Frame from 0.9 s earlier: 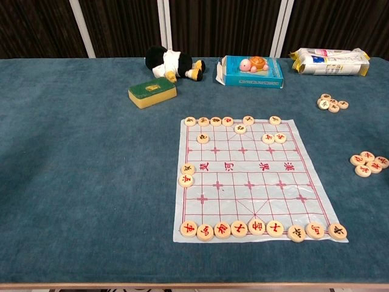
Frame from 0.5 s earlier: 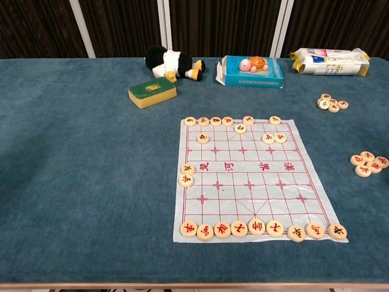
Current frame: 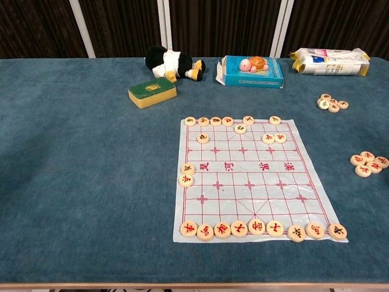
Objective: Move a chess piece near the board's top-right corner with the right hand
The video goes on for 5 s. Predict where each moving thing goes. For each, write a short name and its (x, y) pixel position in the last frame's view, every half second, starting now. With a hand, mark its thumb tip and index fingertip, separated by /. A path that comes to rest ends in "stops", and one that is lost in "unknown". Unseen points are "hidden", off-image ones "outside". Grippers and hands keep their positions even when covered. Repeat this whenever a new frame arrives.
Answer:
round wooden chess piece with red character: (280, 138) (280, 138) (280, 138) (280, 138) (280, 138) (280, 138) (280, 138) (280, 139) (279, 139) (277, 138) (277, 129)
right robot hand: outside outside outside (329, 124)/(310, 96) (288, 140)/(277, 119) (286, 143)/(279, 128) (284, 145)/(279, 132) (282, 145)/(278, 133) (281, 146)/(278, 133) (278, 144)/(276, 131) (277, 136)/(275, 123)

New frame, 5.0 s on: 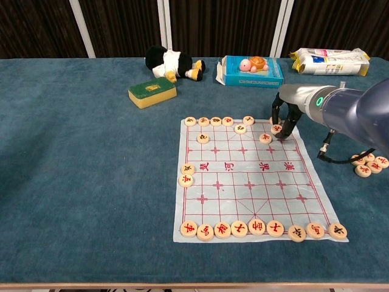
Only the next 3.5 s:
right robot hand: (277, 136)/(275, 123) (277, 134)/(275, 123) (278, 136)/(276, 123) (278, 134)/(275, 121) (280, 120)/(275, 105) (290, 102)/(282, 82) outside outside

